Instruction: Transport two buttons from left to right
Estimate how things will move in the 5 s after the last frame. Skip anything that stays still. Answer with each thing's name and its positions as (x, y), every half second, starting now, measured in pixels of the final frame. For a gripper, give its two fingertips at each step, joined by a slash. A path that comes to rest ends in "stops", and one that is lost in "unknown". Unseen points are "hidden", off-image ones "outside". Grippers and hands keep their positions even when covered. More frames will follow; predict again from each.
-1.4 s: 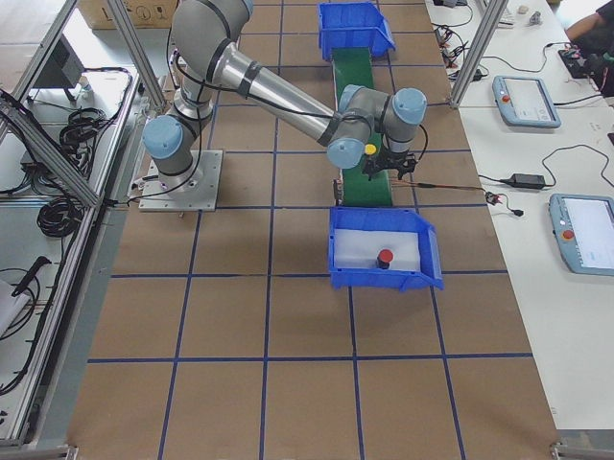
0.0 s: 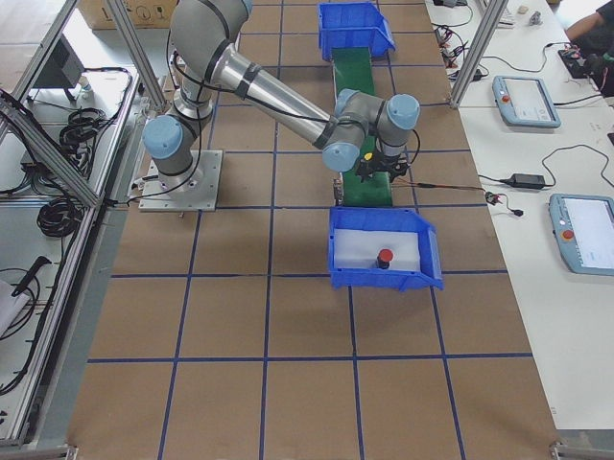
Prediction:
yellow push button: (369, 161) (369, 167) (369, 173) (369, 179) (371, 181) (379, 185) (388, 190) (397, 194) (394, 217) (388, 242) (388, 242)
robot's right gripper: (363, 180)/(390, 181) (362, 180)/(389, 181) (362, 180)/(389, 181) (362, 181)/(389, 181) (363, 181)/(388, 182) (369, 184)/(381, 184) (378, 177)/(389, 177) (393, 188)/(405, 187) (388, 228)/(400, 227) (382, 241)/(394, 240) (377, 240)/(397, 238)

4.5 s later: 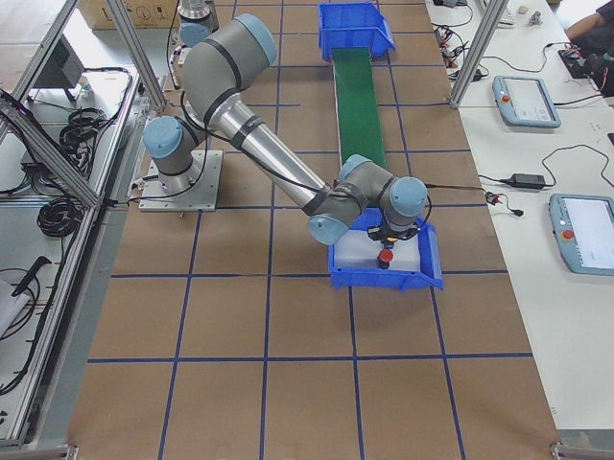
robot's right gripper: (383, 241)/(394, 240) (377, 240)/(396, 239) (370, 203)/(401, 203) (357, 132)/(388, 139) (343, 82)/(368, 96) (337, 66)/(355, 83) (342, 63)/(351, 82) (356, 54)/(361, 73) (353, 57)/(359, 76) stops

